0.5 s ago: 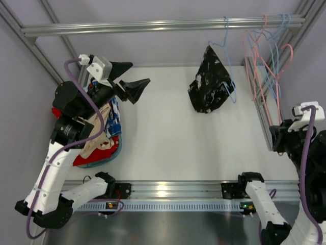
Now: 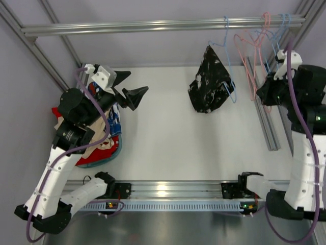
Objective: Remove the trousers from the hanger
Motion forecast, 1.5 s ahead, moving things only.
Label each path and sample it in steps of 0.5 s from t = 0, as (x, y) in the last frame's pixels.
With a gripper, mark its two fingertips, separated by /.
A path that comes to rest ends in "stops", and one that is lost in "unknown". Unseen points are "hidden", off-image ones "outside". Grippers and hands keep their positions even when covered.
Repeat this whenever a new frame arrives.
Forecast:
pink wire hanger: (255, 61) (248, 59) (245, 56) (246, 52)
robot's left gripper: (130, 72)/(147, 87) (127, 87)/(144, 100) (126, 102)/(142, 112) (122, 112)/(139, 119)
robot's right gripper: (258, 92)/(258, 92) (248, 75)/(248, 75) (240, 87)/(251, 86) (240, 102)/(263, 96)

